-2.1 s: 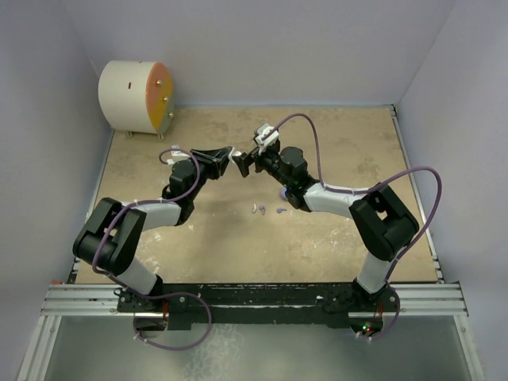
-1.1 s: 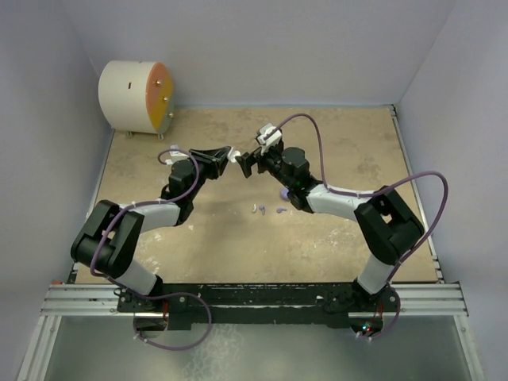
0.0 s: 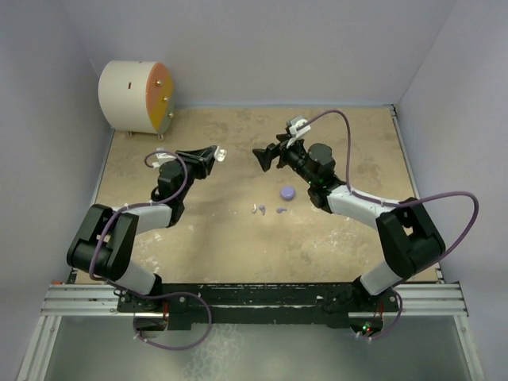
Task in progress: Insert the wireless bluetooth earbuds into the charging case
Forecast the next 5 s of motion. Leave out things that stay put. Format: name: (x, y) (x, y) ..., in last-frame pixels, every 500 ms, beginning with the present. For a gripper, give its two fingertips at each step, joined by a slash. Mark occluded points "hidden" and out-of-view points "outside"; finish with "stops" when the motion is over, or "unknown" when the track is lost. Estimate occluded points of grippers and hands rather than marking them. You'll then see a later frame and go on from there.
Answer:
white charging case: (220, 154) (222, 155) (225, 157) (230, 158) (234, 159) (235, 159) stops
robot's left gripper: (216, 151)/(215, 147) (217, 150)/(216, 147) (221, 152)/(221, 149) (226, 156)/(226, 152) (232, 154)/(231, 151) (234, 156)/(233, 152) (232, 154)/(232, 150) stops
robot's right gripper: (253, 150)/(274, 136) (246, 167)/(268, 155) (249, 164)/(271, 152) (247, 151)/(270, 139) (245, 151)/(267, 139) (244, 148)/(260, 138) (242, 151)/(254, 141) (237, 154)/(248, 145) (237, 155)/(247, 148) stops

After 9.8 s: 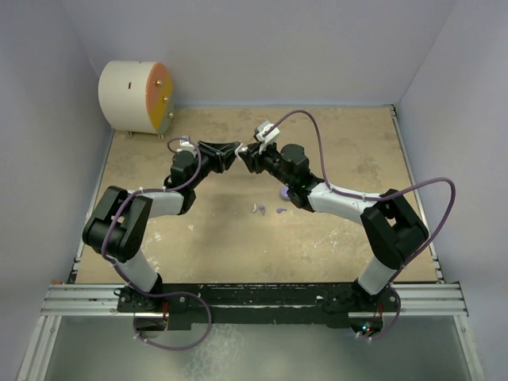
white charging case: (240, 151) (241, 151) (242, 150) (242, 151) (242, 151) (241, 151) (240, 150) (233, 155) (220, 156) (216, 158) (215, 160)
robot's left gripper: (239, 148)/(239, 144) (239, 147)/(239, 143) (239, 146)/(239, 142) (239, 146)/(239, 142) (239, 147)/(239, 143) (240, 146)/(239, 143) (240, 145)/(239, 141) (232, 150)/(231, 146) (217, 154)/(216, 150) (212, 155)/(212, 151) (212, 156)/(212, 152)
robot's right gripper: (239, 152)/(247, 146) (240, 146)/(252, 137) (251, 142)/(265, 136) (250, 145)/(263, 139) (247, 146)/(260, 140) (245, 145)/(258, 138) (244, 146)/(256, 139) (252, 142)/(265, 134) (243, 186)/(255, 178) (240, 213)/(251, 205) (240, 221)/(252, 214)

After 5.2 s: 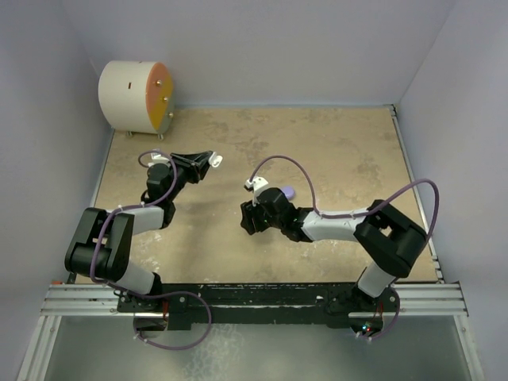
white charging case: (215, 160) (214, 160) (212, 160) (211, 161) (211, 162) (210, 162) (210, 162) (209, 161) (208, 161) (198, 158) (189, 157)
robot's left gripper: (212, 156)/(211, 152) (210, 156)/(210, 152) (209, 155)/(208, 152) (207, 157)/(207, 153) (207, 159)/(206, 155) (207, 158)/(206, 154) (207, 158)/(206, 155) (205, 158)/(205, 154) (204, 158)/(203, 154) (197, 155)/(196, 151) (185, 154)/(184, 150)
robot's right gripper: (241, 224)/(253, 217) (241, 224)/(253, 218) (245, 209)/(257, 203) (245, 199)/(257, 194) (247, 205)/(259, 199) (245, 208)/(257, 202) (244, 209)/(256, 203) (240, 207)/(252, 201) (237, 205)/(248, 198) (230, 199)/(242, 193) (225, 195)/(236, 189)

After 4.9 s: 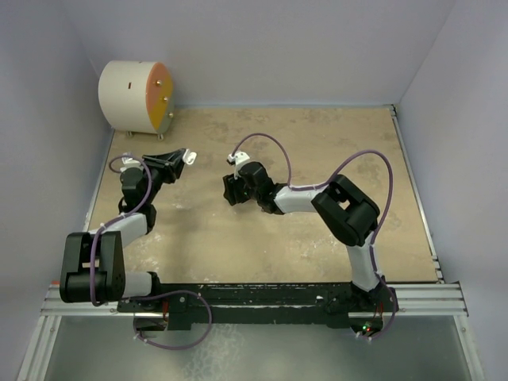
robot's right gripper: (225, 195)/(236, 189) (224, 195)/(236, 188) (222, 197)/(233, 190) (220, 200)/(231, 193) (222, 191)/(233, 185) (225, 182)/(236, 177) (231, 177)/(242, 172) (230, 155)/(243, 149) (240, 164)/(253, 159) (243, 173)/(254, 168) (243, 174)/(252, 171)

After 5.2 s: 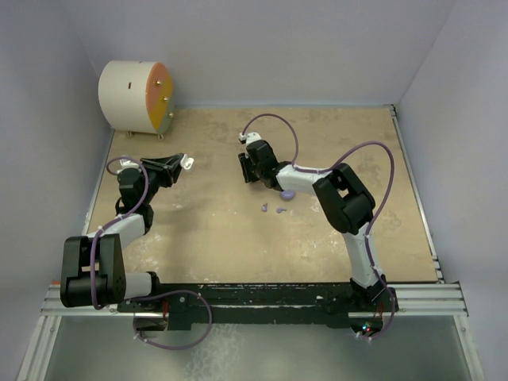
white charging case: (187, 162) (187, 162) (187, 162) (193, 163) (211, 163) (222, 156) (227, 157) (228, 158) (230, 155) (234, 150) (237, 148)
robot's left gripper: (182, 159)/(182, 155) (182, 159)/(182, 155) (182, 159)/(182, 155) (186, 160)/(185, 156) (208, 159)/(208, 155) (219, 151)/(218, 147) (224, 153)/(223, 149) (225, 154)/(224, 150) (227, 151)/(226, 147) (234, 146)/(232, 143) (235, 144)/(234, 140)
robot's right gripper: (244, 174)/(252, 171) (245, 174)/(251, 172) (248, 173)/(250, 172) (246, 163)/(247, 163) (245, 141)/(247, 140) (240, 154)/(242, 153) (242, 165)/(243, 164) (243, 156)/(244, 155) (240, 142)/(241, 141) (239, 136)/(240, 135) (239, 136)/(241, 135)

